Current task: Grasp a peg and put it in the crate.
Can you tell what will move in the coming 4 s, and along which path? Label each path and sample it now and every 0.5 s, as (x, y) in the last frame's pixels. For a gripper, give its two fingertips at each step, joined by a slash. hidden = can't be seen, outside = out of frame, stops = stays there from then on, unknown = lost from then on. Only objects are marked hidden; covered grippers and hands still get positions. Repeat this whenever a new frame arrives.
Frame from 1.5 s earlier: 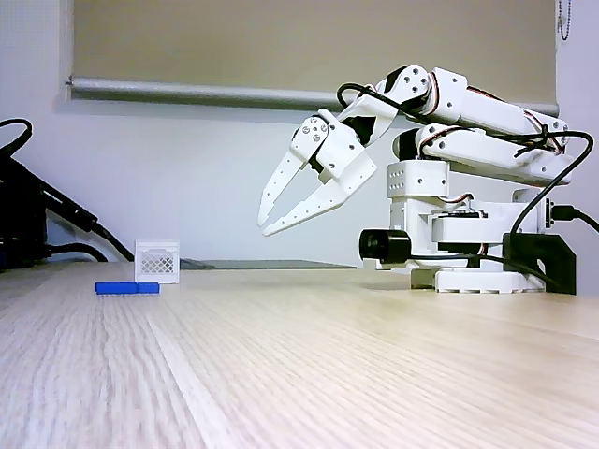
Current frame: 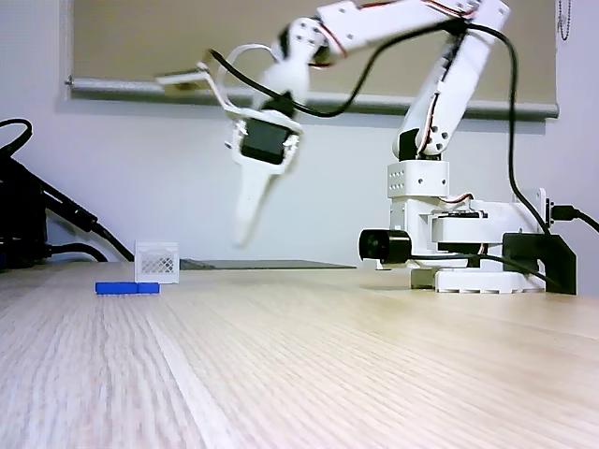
blue peg: (127, 288) (127, 288) (128, 288) (130, 286) (125, 229) (148, 218) (150, 248) (151, 257) (151, 257)
gripper: (241, 249)/(241, 249) (143, 268)/(145, 269) (119, 289)/(119, 292) (122, 289)/(122, 290) (119, 224)/(117, 224) (145, 211)/(142, 212) (147, 226)/(132, 228) (128, 187)/(127, 186) (190, 150)/(190, 150)

